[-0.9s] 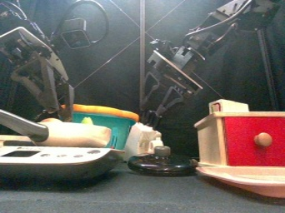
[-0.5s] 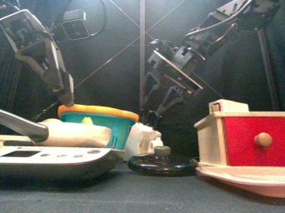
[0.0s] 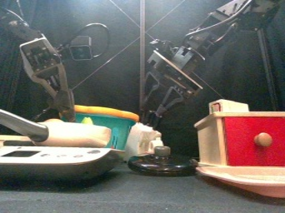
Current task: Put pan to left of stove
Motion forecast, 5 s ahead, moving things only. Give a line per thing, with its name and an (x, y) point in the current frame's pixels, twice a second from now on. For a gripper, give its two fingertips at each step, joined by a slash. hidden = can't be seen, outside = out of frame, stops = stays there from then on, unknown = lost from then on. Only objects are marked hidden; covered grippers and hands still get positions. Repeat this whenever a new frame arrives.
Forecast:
cream pan with gray handle: (62, 133) (62, 133) (62, 133) (61, 132) (54, 131) (46, 117) (24, 117) (5, 125) hidden (1, 152) (6, 154)
white and gray toy stove: (53, 164) (53, 164) (53, 164) (53, 164) (53, 164) (53, 164) (53, 164) (53, 164) (53, 164) (59, 164) (75, 163)
teal basket with orange rim: (98, 133) (100, 134) (103, 135) (105, 135) stops
black lid with gray knob: (163, 163) (163, 163) (163, 163) (163, 163) (163, 163) (163, 163) (163, 163) (163, 163) (163, 163) (165, 163) (172, 163)
light green toy vegetable: (87, 126) (87, 126) (86, 126) (85, 125) (78, 123) (69, 110) (30, 107) hidden hidden (1, 139) (9, 142)
tan toy egg: (52, 127) (52, 126) (53, 126) (51, 125) (41, 122) (31, 109) hidden hidden hidden hidden (2, 141)
left gripper: (69, 123)/(74, 122) (67, 128)/(75, 126) (65, 132)/(76, 130) (66, 134)/(74, 133) (64, 132)/(69, 131) (56, 118)/(62, 117) (25, 119)/(31, 117) (1, 127)/(3, 126) (0, 141)/(0, 140) (0, 148)/(0, 147) (3, 150)/(9, 149)

